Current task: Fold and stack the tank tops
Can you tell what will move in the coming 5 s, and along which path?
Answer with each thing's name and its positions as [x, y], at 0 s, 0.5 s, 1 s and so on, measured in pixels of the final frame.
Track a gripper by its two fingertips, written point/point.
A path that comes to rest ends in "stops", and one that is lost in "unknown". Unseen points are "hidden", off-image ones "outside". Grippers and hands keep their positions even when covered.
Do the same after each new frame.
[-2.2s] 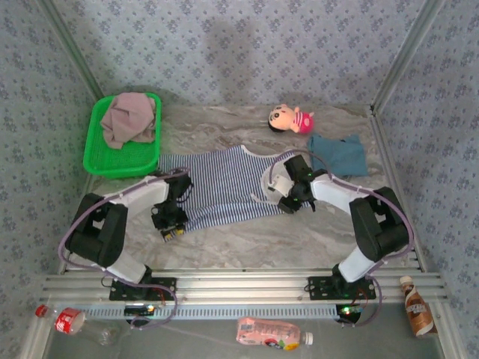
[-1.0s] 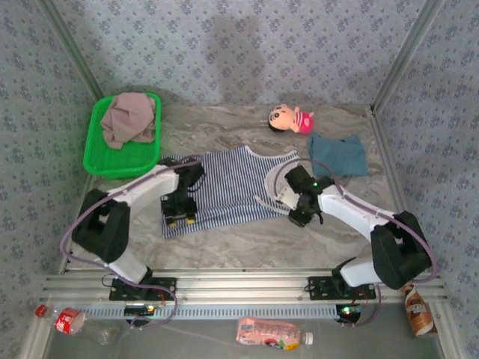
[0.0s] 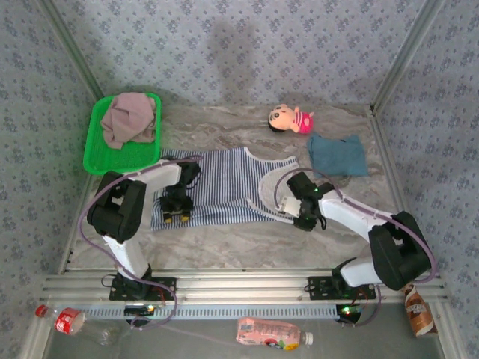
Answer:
blue and white striped tank top: [228, 188] [228, 188] [228, 188] [228, 188] [232, 192] [240, 201] [242, 206] [242, 206] [242, 206] [241, 203] [240, 201]
robot's left gripper: [171, 222]/[181, 221] [168, 221]/[178, 221] [161, 219]/[173, 219] [175, 203]/[187, 202] [181, 207]/[192, 206] [193, 220]/[205, 220] [184, 179]/[195, 177] [178, 168]/[189, 167] [174, 166]/[184, 165] [179, 163]/[183, 163] [181, 160]/[182, 160]
robot's right gripper: [303, 224]/[306, 215] [301, 210]/[302, 208] [307, 214]/[311, 207] [257, 201]/[262, 189] [251, 210]/[257, 203] [269, 229]/[276, 221] [267, 196]/[278, 189] [257, 168]/[268, 163] [255, 166]/[265, 162] [258, 165]/[264, 163] [257, 161]/[258, 160]

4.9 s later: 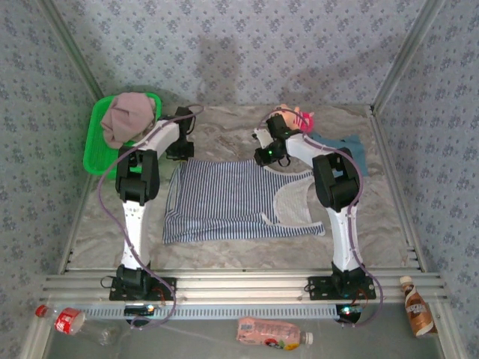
blue and white striped tank top: [240, 201] [240, 201] [239, 203] [239, 209] [239, 212] [239, 212] [239, 212] [239, 212] [239, 212] [237, 212] [234, 212]
robot's left gripper: [181, 160]/[182, 160] [180, 159]/[181, 160] [176, 165]/[177, 165] [174, 173]/[175, 173] [174, 189]/[176, 189] [165, 197]/[173, 198] [169, 193]/[180, 192] [185, 195]/[195, 194] [184, 195]/[194, 195] [180, 196]/[190, 196] [170, 199]/[181, 198]
robot's right gripper: [258, 161]/[259, 160] [257, 160]/[258, 159] [256, 168]/[257, 168] [262, 180]/[263, 179] [262, 195]/[263, 193] [267, 211]/[268, 203] [276, 184]/[283, 175] [289, 173]/[297, 171] [297, 180]/[304, 179] [308, 189]/[314, 190] [303, 183]/[309, 184]

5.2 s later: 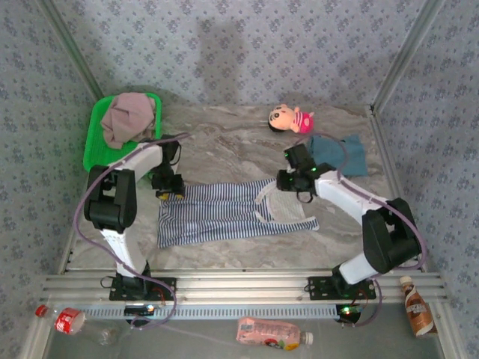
blue and white striped tank top: [234, 212] [233, 213] [231, 211] [229, 204] stops
robot's left gripper: [168, 198]/[178, 198] [165, 213]/[175, 213] [173, 228]/[183, 227] [188, 243]/[198, 240] [191, 239]/[203, 234] [181, 223]/[192, 218] [183, 237]/[193, 232] [189, 235]/[201, 231] [219, 246]/[230, 244] [222, 254]/[225, 254] [211, 257]/[216, 258]
robot's right gripper: [281, 183]/[288, 183] [256, 204]/[263, 204] [254, 189]/[261, 187] [240, 176]/[245, 172] [236, 168]/[239, 163] [232, 170]/[238, 162] [231, 229]/[235, 219] [244, 223]/[250, 215] [251, 209]/[256, 206] stops

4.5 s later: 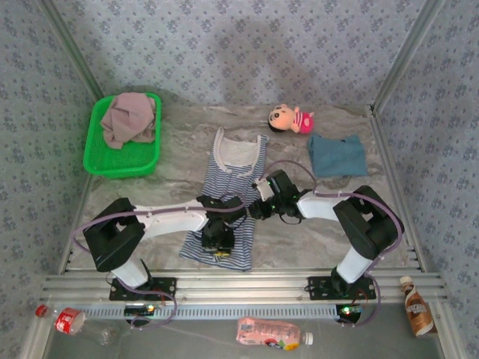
blue and white striped tank top: [228, 201] [228, 201] [228, 201] [228, 201] [229, 199] [231, 192] [232, 181] [233, 176] [233, 171] [233, 168] [234, 167]
robot's left gripper: [222, 254]/[225, 254] [210, 257]/[216, 258] [187, 244]/[199, 241] [177, 254]/[190, 249] [182, 254]/[187, 252] [188, 237]/[190, 237] [196, 201]/[199, 201] [200, 183]/[203, 182] [203, 170]/[206, 169] [205, 162]/[208, 161] [206, 157]/[209, 156]
robot's right gripper: [250, 211]/[254, 209] [251, 211]/[255, 209] [237, 238]/[240, 226] [241, 267]/[238, 253] [235, 260]/[235, 254] [235, 248]/[235, 245] [240, 215]/[240, 212] [241, 197]/[242, 194] [244, 187]/[245, 185] [245, 181]/[246, 179] [248, 171]/[250, 167]

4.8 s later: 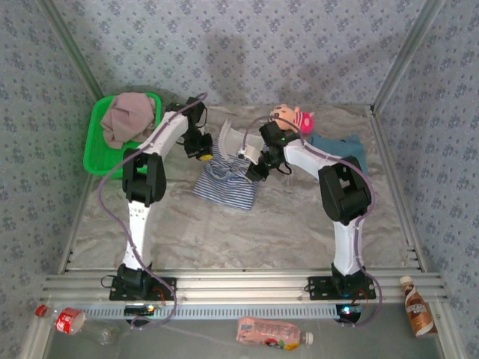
blue and white striped tank top: [234, 167] [234, 167] [234, 167] [233, 166] [233, 166] [233, 165] [232, 165] [232, 165] [230, 170] [222, 185] [211, 205]
robot's left gripper: [208, 159]/[209, 159] [202, 156]/[209, 153] [215, 172]/[221, 170] [223, 172]/[226, 172] [214, 162]/[219, 161] [191, 173]/[202, 171] [185, 190]/[196, 186] [189, 188]/[198, 185] [195, 189]/[195, 189] [179, 197]/[179, 197] [166, 205]/[166, 205]
robot's right gripper: [247, 177]/[248, 174] [253, 163]/[257, 157] [253, 174]/[256, 169] [246, 177]/[249, 173] [253, 170]/[255, 166] [250, 170]/[256, 158] [237, 210]/[239, 194] [236, 208]/[236, 197] [236, 202]/[236, 200] [227, 221]/[228, 219] [217, 233]/[217, 231]

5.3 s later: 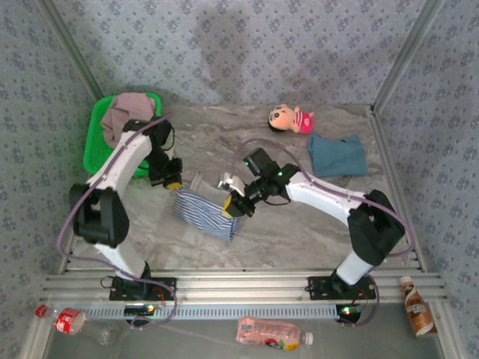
blue and white striped tank top: [208, 209] [209, 202] [209, 192] [209, 191] [209, 191] [210, 190] [216, 197] [219, 203] [219, 206] [219, 206] [250, 190]
robot's left gripper: [177, 188]/[177, 188] [194, 172]/[194, 172] [193, 160]/[195, 159] [182, 160]/[191, 157] [184, 175]/[197, 173] [187, 171]/[196, 169] [191, 184]/[197, 181] [190, 198]/[196, 195] [191, 199]/[195, 197] [190, 200]/[196, 197] [191, 182]/[201, 176]
robot's right gripper: [224, 213]/[224, 212] [231, 193]/[232, 191] [237, 178]/[240, 174] [241, 172]/[247, 165] [221, 195]/[229, 189] [226, 202]/[234, 195] [243, 185]/[258, 184] [248, 205]/[263, 208] [238, 210]/[250, 211] [241, 208]/[243, 208] [274, 183]/[275, 183]

